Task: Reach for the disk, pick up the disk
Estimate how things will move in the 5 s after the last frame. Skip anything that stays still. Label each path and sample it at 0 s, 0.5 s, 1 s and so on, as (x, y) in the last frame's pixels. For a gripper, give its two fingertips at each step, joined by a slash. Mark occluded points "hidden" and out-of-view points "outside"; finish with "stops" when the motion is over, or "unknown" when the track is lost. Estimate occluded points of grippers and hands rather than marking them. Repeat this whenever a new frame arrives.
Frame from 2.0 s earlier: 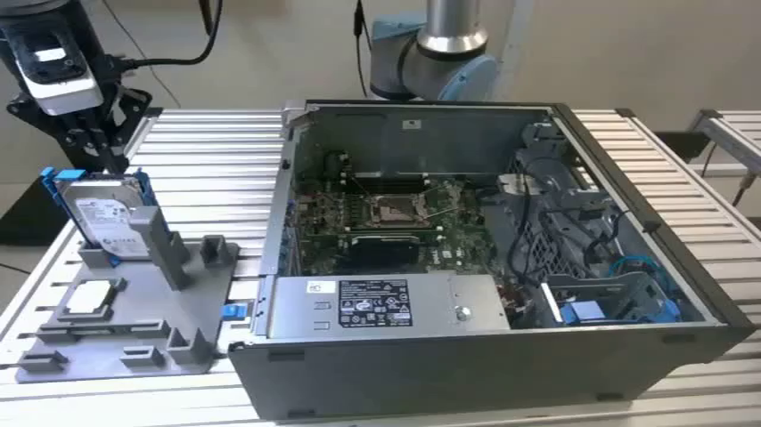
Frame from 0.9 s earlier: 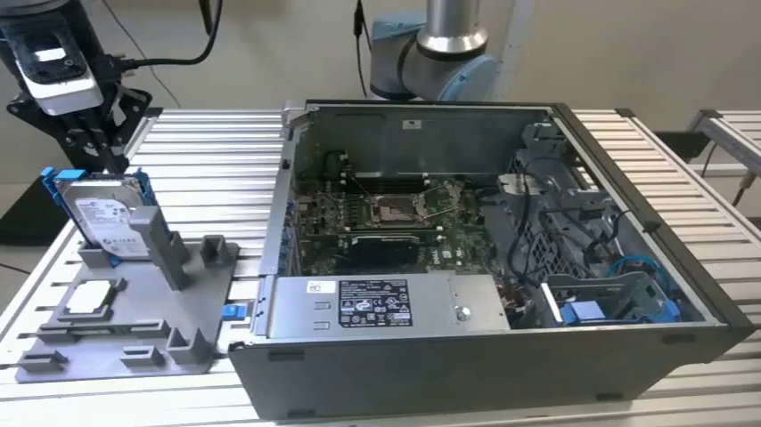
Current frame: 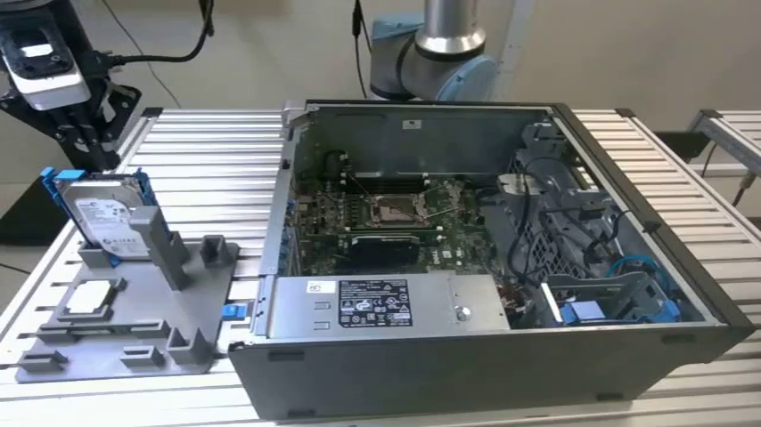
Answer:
gripper: (112, 167)/(112, 167) (95, 164)/(95, 164) (77, 161)/(77, 161) (63, 158)/(63, 158) stops

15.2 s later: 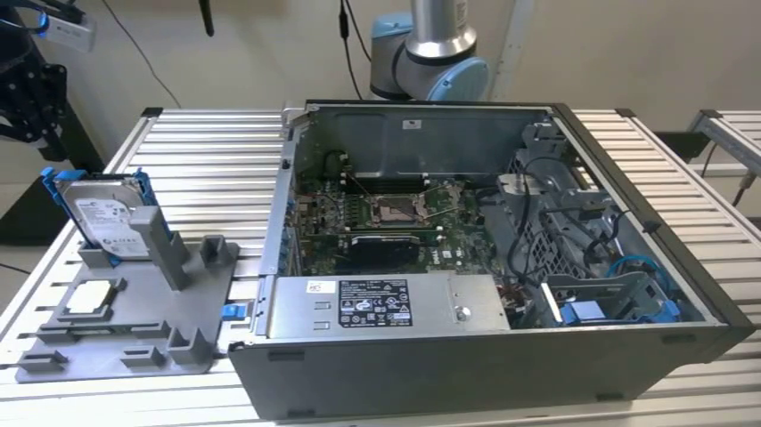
gripper: (60, 160)/(60, 160) (61, 166)/(61, 166) (68, 170)/(68, 170) (84, 140)/(37, 185) (84, 140)/(37, 185) (84, 140)/(38, 185) (85, 141)/(40, 187) (85, 143)/(42, 188) stops

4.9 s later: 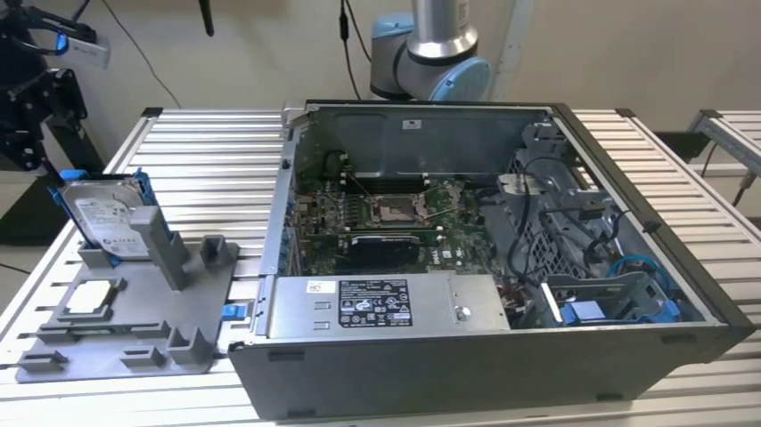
gripper: (87, 146)/(45, 191) (89, 149)/(47, 195) (92, 154)/(51, 199) (95, 159)/(56, 205) (98, 164)/(60, 210) (99, 165)/(61, 211) (99, 165)/(61, 211) (99, 166)/(62, 212) (101, 169)/(65, 215) (105, 174)/(69, 220) (107, 177)/(72, 223)

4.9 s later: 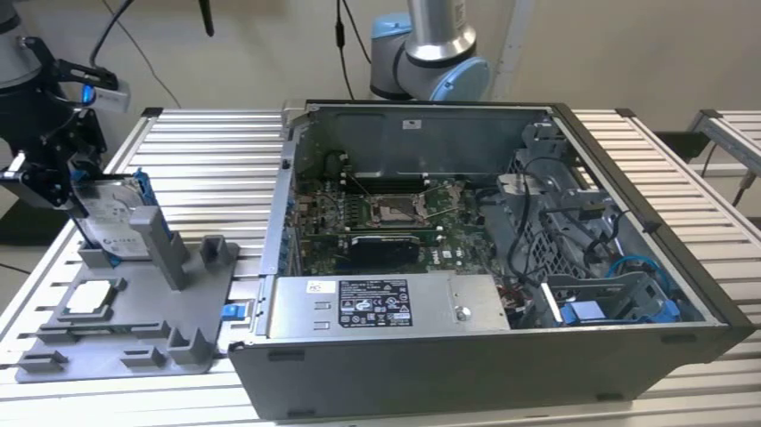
gripper: (107, 177)/(72, 223) (109, 178)/(75, 224) (110, 179)/(77, 225) (111, 179)/(78, 226) (112, 179)/(80, 226) (113, 180)/(81, 227) (102, 209)/(102, 209) stops

